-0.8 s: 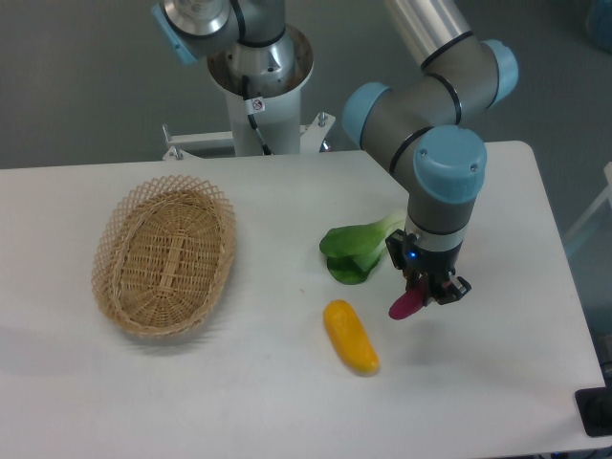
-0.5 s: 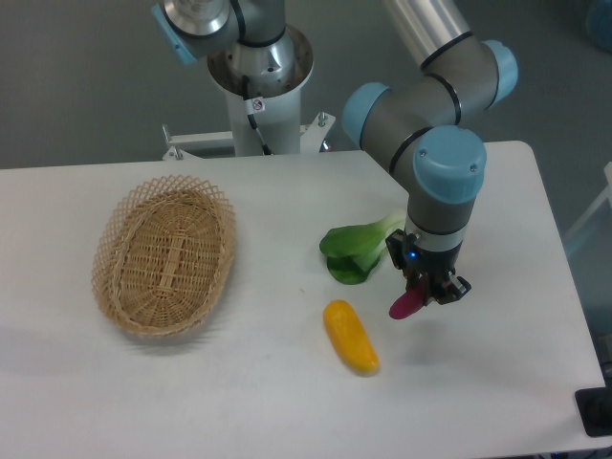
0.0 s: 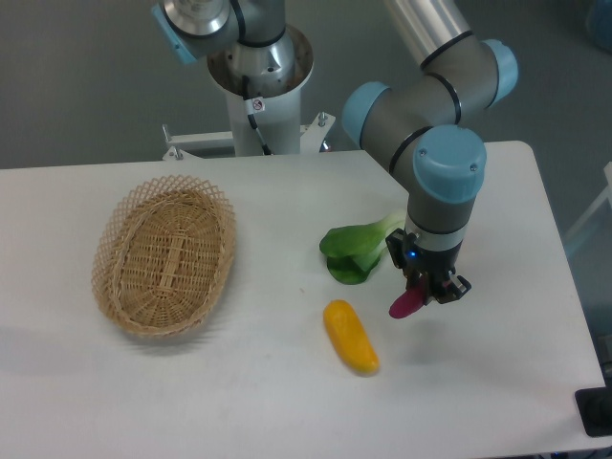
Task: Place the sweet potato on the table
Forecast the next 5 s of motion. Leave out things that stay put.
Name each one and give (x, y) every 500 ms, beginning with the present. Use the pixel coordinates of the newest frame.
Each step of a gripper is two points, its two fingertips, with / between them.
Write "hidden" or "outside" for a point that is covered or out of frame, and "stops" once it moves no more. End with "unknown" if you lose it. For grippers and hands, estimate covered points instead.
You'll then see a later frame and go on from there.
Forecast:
purple sweet potato: (420, 296) (412, 296) (378, 307) (331, 323) (295, 339) (275, 359) (273, 370) stops
gripper: (424, 295)/(417, 289) (419, 296)/(411, 290) (385, 308)/(377, 302) (341, 325)/(333, 318) (294, 338)/(286, 331) (284, 362)/(269, 350) (293, 368)/(260, 341) (317, 374)/(274, 342) (373, 344)/(330, 310) (412, 323)/(371, 285) (456, 302)/(415, 265)

